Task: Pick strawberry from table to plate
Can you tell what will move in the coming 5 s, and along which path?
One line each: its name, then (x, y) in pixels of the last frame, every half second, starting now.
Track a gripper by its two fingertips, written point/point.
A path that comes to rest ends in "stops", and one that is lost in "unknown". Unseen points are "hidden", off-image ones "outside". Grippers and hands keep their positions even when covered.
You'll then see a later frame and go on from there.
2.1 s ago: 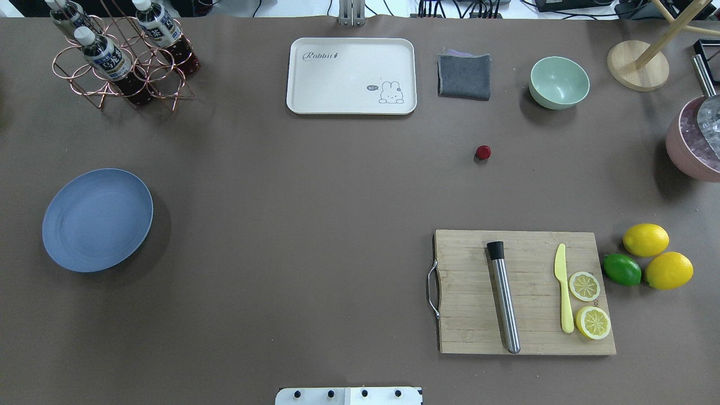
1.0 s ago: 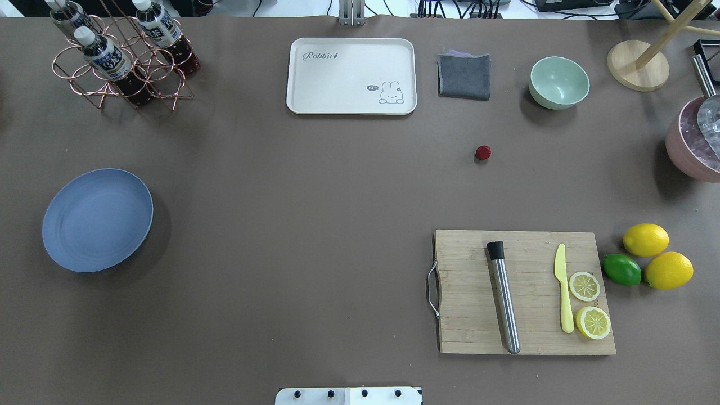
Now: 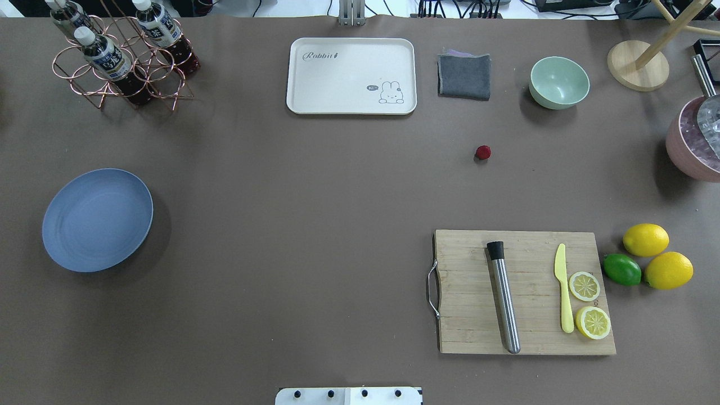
robot's left gripper: outside outside outside outside outside outside outside/(7, 142) (14, 165)/(45, 172) (48, 185)/(78, 191) (54, 190)/(78, 195) (64, 196)/(77, 199)

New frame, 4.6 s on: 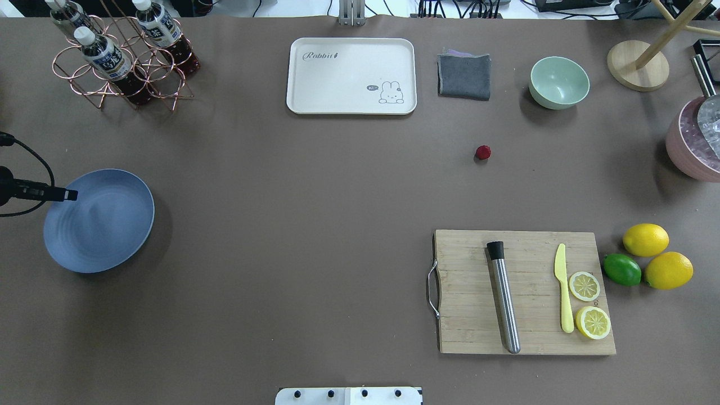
blue plate: (99, 220) (101, 221) (117, 210) (135, 197) (172, 171) (226, 147) (309, 182) (349, 223) (362, 233) stops
robot's left gripper: (60, 192)/(77, 196) (65, 197)/(77, 200) (74, 205)/(77, 205) (88, 203)/(89, 203) (124, 164)/(125, 164) (171, 149)/(172, 149) (256, 186)/(257, 185) (299, 234)/(301, 233) (310, 240)/(311, 239) (303, 239)/(312, 236) (274, 214)/(313, 203)
robot's right gripper: outside outside outside outside (679, 113)/(718, 111) (626, 110)/(667, 107) (564, 117)/(604, 118) (531, 127)/(570, 130) (518, 136)/(557, 140) (514, 140)/(554, 143) (504, 144)/(543, 147)

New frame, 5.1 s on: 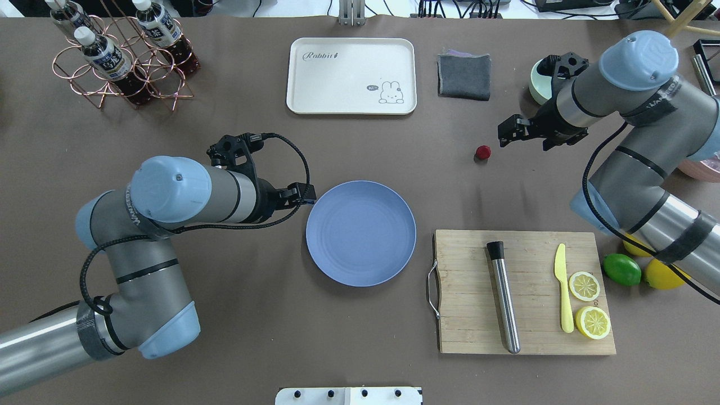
red strawberry: (483, 153) (483, 153) (483, 153) (483, 153) (484, 152) (475, 138) (452, 150) (408, 172) (370, 207) (364, 220) (364, 228)
robot's left gripper: (270, 210)/(309, 199) (234, 180)/(274, 178) (197, 160)/(238, 161) (189, 156)/(230, 156) (187, 156)/(228, 156) (182, 150)/(223, 150) (146, 143)/(186, 147) (86, 137)/(126, 145) (24, 134)/(64, 146) (12, 136)/(52, 148) (4, 134)/(46, 145)
robot's right gripper: (501, 144)/(540, 147) (489, 143)/(528, 146) (478, 149)/(515, 150) (467, 153)/(502, 154) (475, 151)/(490, 152) (468, 133)/(482, 134) (446, 146)/(460, 147) (398, 174)/(413, 175) (357, 208)/(372, 208) (350, 225)/(365, 225) (353, 228)/(368, 227)

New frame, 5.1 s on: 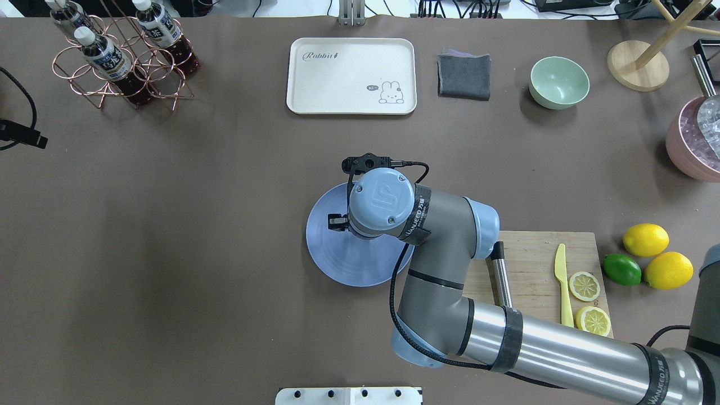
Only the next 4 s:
robot's left gripper: (1, 133)/(43, 143) outside/(7, 137) outside outside outside outside outside outside outside
robot's right gripper: (351, 228)/(369, 227) (335, 218)/(378, 218) (387, 172)/(433, 174) (545, 120)/(592, 116) (689, 120)/outside outside outside stops

